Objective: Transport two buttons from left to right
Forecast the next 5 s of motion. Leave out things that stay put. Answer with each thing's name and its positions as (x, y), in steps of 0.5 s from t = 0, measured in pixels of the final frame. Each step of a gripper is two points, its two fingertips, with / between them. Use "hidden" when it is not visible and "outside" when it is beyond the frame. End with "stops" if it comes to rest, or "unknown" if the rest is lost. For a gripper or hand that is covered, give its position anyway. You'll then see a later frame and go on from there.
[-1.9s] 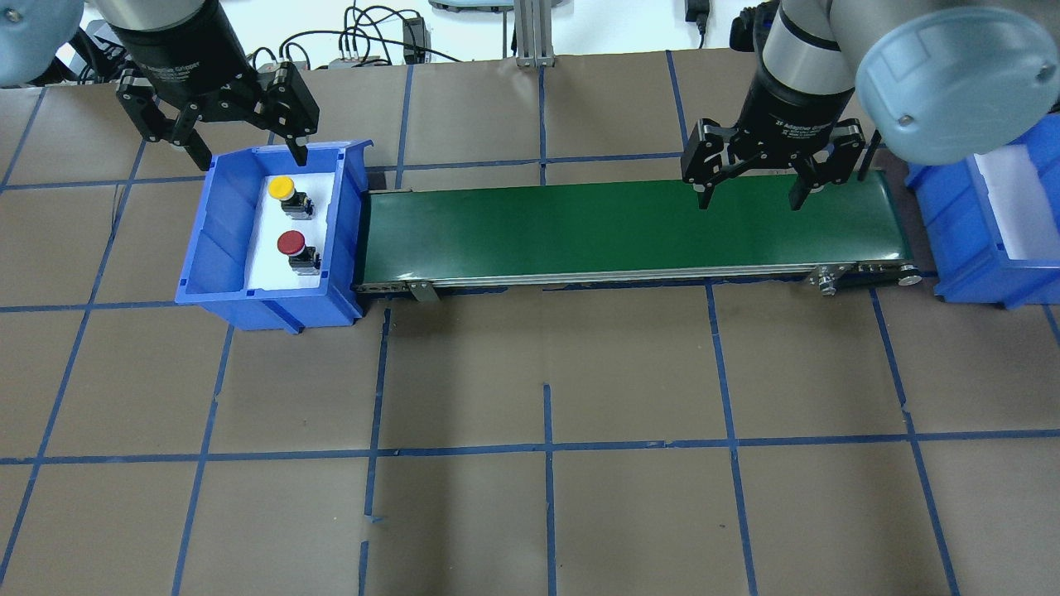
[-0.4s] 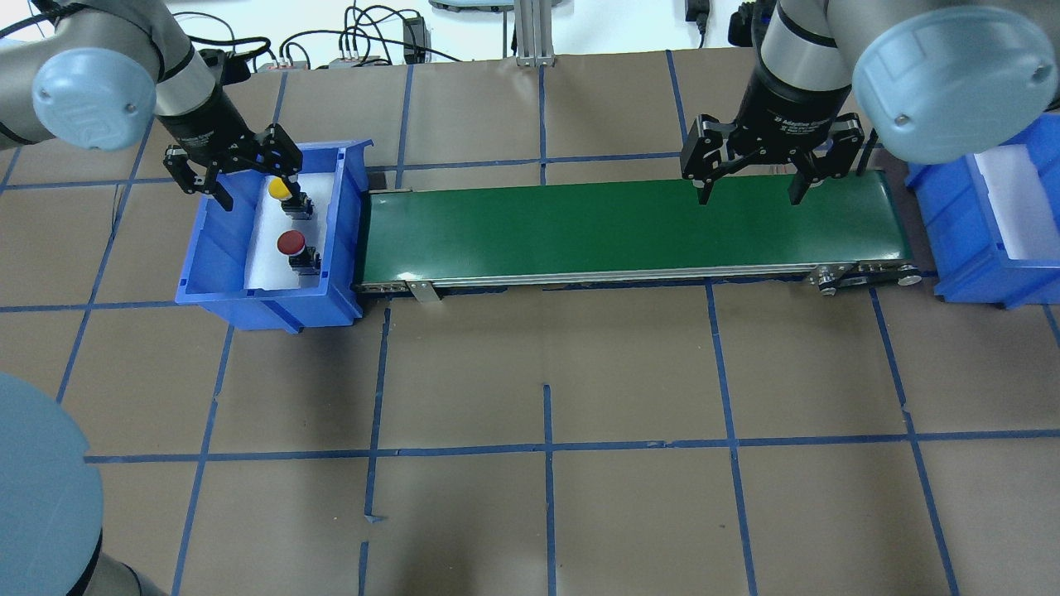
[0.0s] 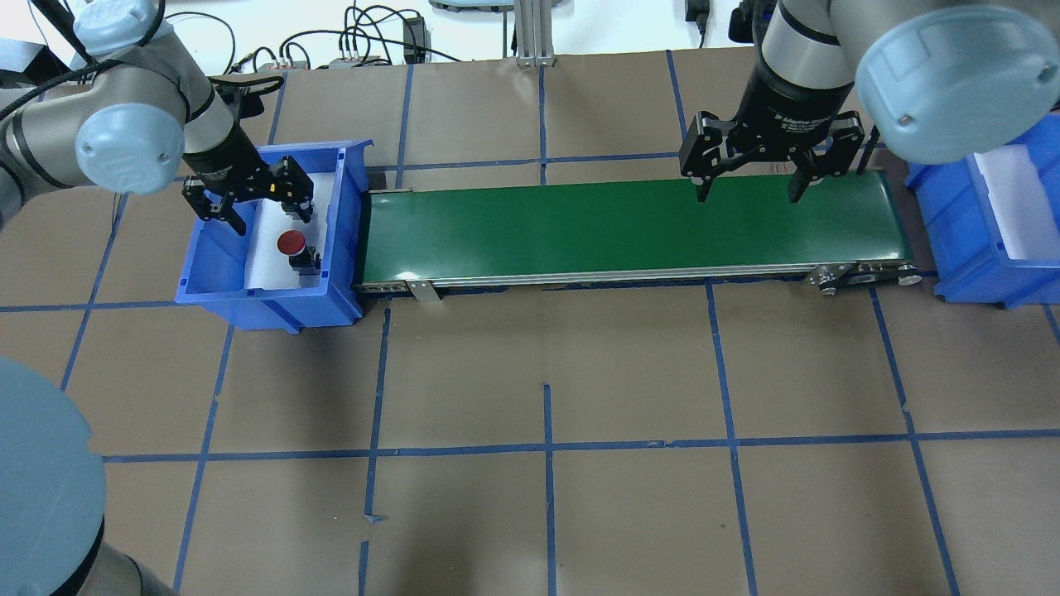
red push button: (298, 252) (298, 252) (294, 250) (278, 225) (278, 181) (323, 158) (387, 183) (430, 205) (432, 217) (441, 217) (450, 217)
robot's left gripper: (246, 230)/(305, 218) (251, 254)/(309, 240) (264, 255)/(312, 243) (274, 241)/(296, 236) (251, 182)/(275, 177) (319, 157)/(344, 153) (409, 193)/(433, 190) (417, 206)/(440, 203) (416, 219)/(444, 213) (380, 189)/(443, 175) (272, 154)/(335, 140)

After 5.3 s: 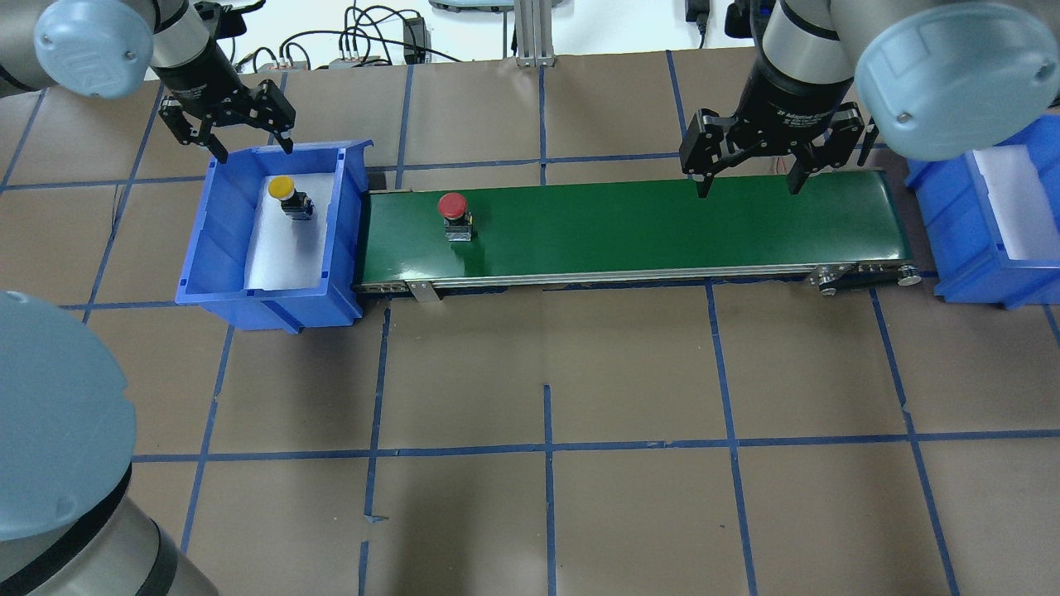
red push button: (455, 217) (464, 215) (474, 215) (482, 215) (491, 214) (499, 214) (507, 214) (516, 214) (525, 214) (534, 213) (543, 212)
yellow push button: (290, 197) (290, 197) (289, 195) (287, 192) (283, 182) (296, 158) (346, 155) (414, 182) (429, 205) (437, 207) (445, 209)
robot's left gripper: (229, 158)/(289, 149) (242, 181)/(297, 176) (262, 194)/(312, 188) (270, 197)/(299, 194) (266, 181)/(291, 178) (270, 155)/(298, 151) (333, 149)/(364, 143) (397, 185)/(426, 179) (413, 206)/(441, 201) (416, 208)/(446, 203) (375, 181)/(439, 169)
robot's right gripper: (703, 191)/(786, 189) (705, 191)/(782, 179) (713, 192)/(789, 179) (743, 190)/(813, 167) (844, 191)/(887, 147) (887, 196)/(896, 141) (871, 206)/(869, 153) (864, 210)/(860, 157) (859, 216)/(854, 165) (857, 221)/(846, 169) (855, 221)/(843, 168)

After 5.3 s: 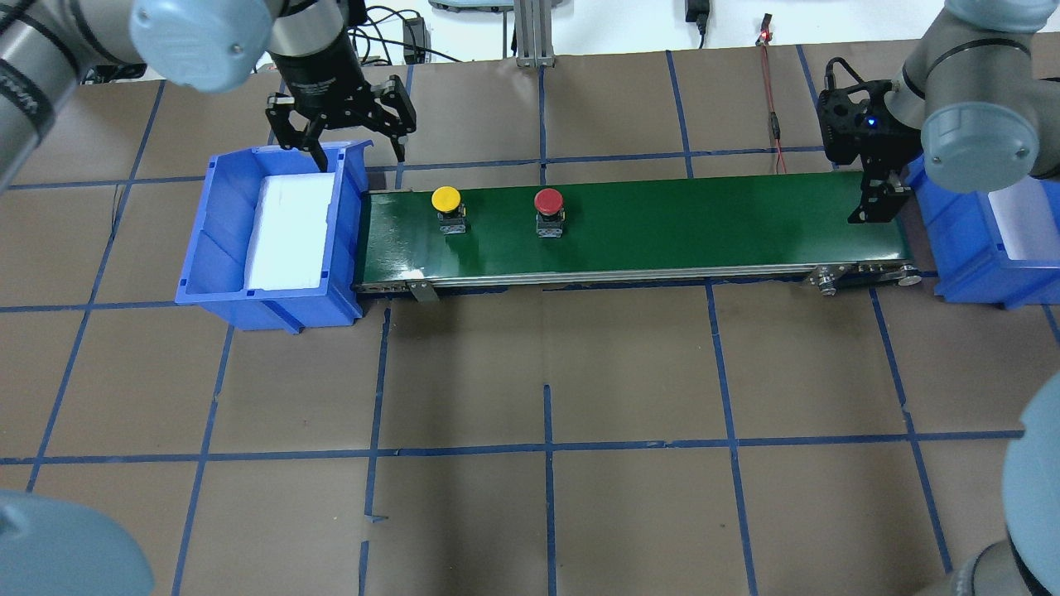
red push button: (548, 212) (558, 212) (569, 212) (578, 211) (587, 210) (596, 210) (607, 210) (616, 210) (626, 209) (635, 209) (644, 208)
yellow push button: (449, 210) (458, 209) (468, 209) (477, 209) (487, 209) (497, 207) (506, 207) (515, 207) (525, 207) (534, 207) (543, 205)
robot's left gripper: (329, 166)/(399, 156) (239, 175)/(323, 168) (217, 186)/(308, 180) (218, 192)/(309, 186) (222, 193)/(312, 186) (224, 190)/(313, 183) (222, 189)/(311, 182) (222, 187)/(312, 180) (224, 189)/(313, 182) (230, 195)/(319, 187) (232, 195)/(321, 188)
robot's right gripper: (853, 220)/(842, 166) (853, 218)/(842, 165) (853, 218)/(842, 164) (851, 215)/(840, 160) (842, 213)/(831, 159) (835, 214)/(823, 160) stops

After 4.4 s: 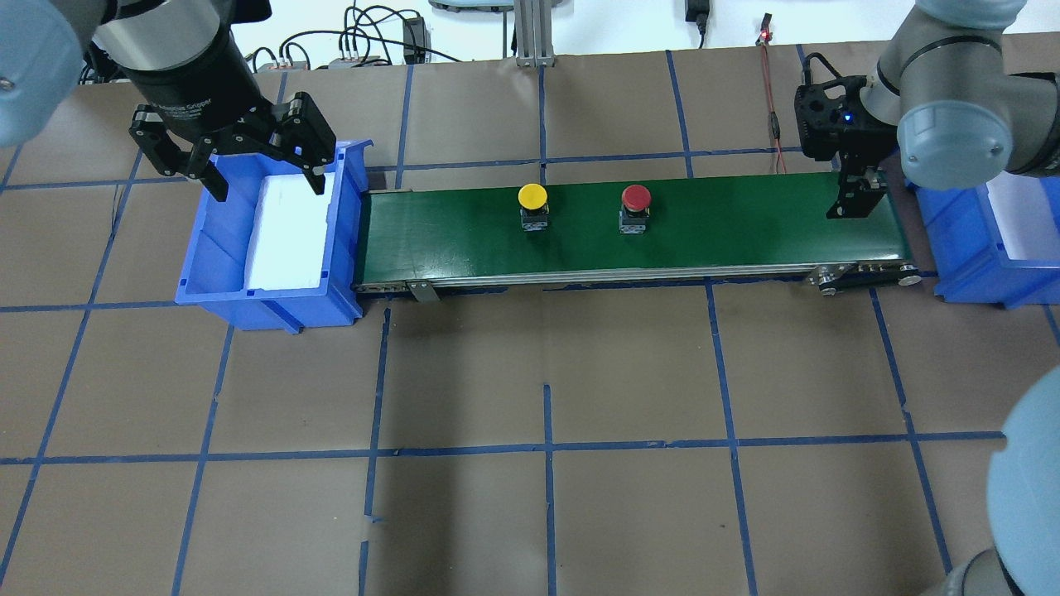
red push button: (634, 209) (643, 208) (653, 207) (662, 207) (672, 207) (683, 207) (693, 205) (702, 205) (711, 205) (720, 205) (730, 204)
yellow push button: (533, 207) (541, 205) (551, 205) (561, 205) (570, 205) (581, 204) (590, 204) (599, 204) (610, 202) (619, 202) (627, 202)

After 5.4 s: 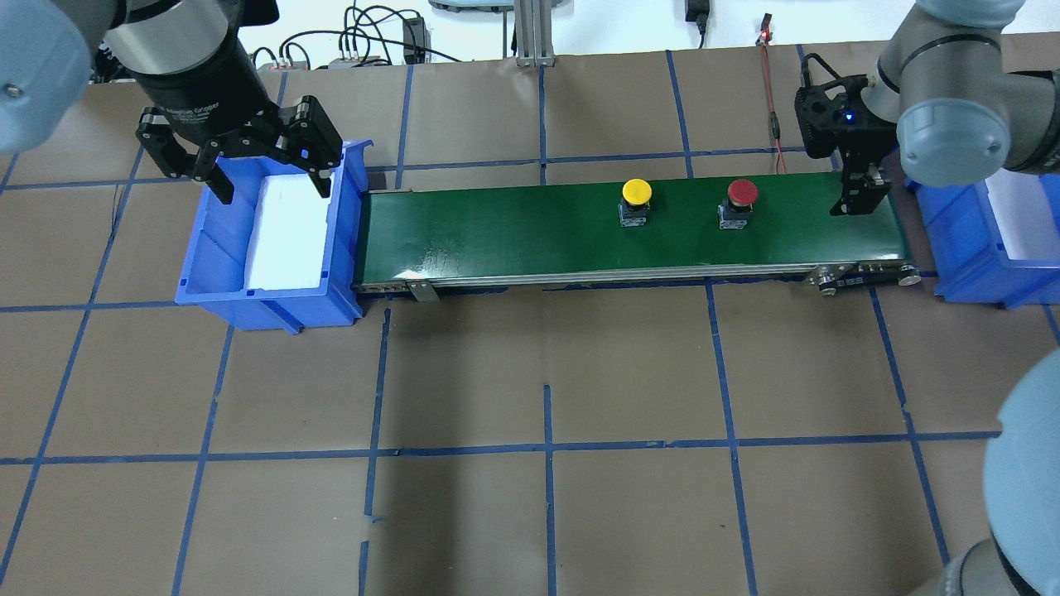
red push button: (737, 204) (746, 204) (755, 203) (764, 203) (774, 202) (783, 202) (792, 202) (801, 200) (808, 197) (815, 193) (892, 156)
yellow push button: (634, 202) (645, 202) (654, 201) (662, 201) (671, 200) (679, 200) (688, 200) (698, 199) (707, 198) (715, 197) (724, 197)
robot's right gripper: (835, 212)/(821, 159) (826, 224)/(812, 172) (824, 227)/(811, 175) (823, 226)/(812, 173) (823, 227)/(811, 174) (823, 227)/(811, 175) (822, 228)/(811, 176) (822, 227)/(811, 175) (821, 227)/(810, 178) (818, 217)/(811, 188) (851, 173)/(846, 152)

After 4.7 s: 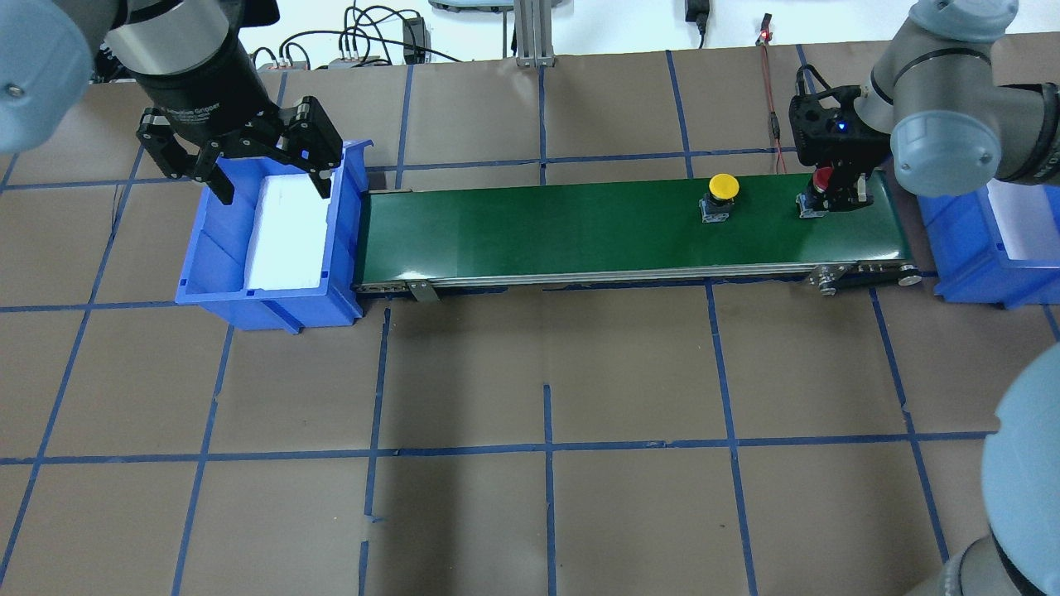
red push button: (818, 192) (944, 131) (999, 127) (1009, 158) (1019, 185) stops
yellow push button: (719, 197) (727, 197) (736, 197) (745, 196) (755, 195) (765, 195) (774, 194) (783, 194) (791, 194) (798, 193) (807, 190)
robot's right gripper: (819, 208)/(814, 188) (917, 140)/(912, 118) (1040, 159)/(1032, 138) (1018, 197)/(1010, 177) (1033, 198)/(1014, 150) (989, 162)/(970, 109) (880, 193)/(865, 143) (827, 201)/(814, 152) (808, 204)/(795, 157) (808, 212)/(794, 168) (814, 208)/(806, 188)

